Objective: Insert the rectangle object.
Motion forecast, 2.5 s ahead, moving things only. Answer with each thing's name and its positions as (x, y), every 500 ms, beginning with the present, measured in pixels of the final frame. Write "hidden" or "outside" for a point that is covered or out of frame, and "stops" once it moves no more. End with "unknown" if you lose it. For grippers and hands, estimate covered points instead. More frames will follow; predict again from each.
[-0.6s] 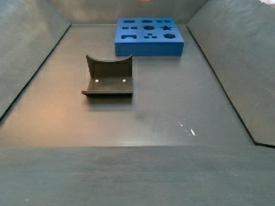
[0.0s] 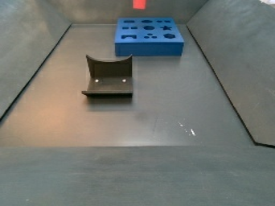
red rectangular peg: (139, 3) (133, 7) (128, 10) (128, 10) stops

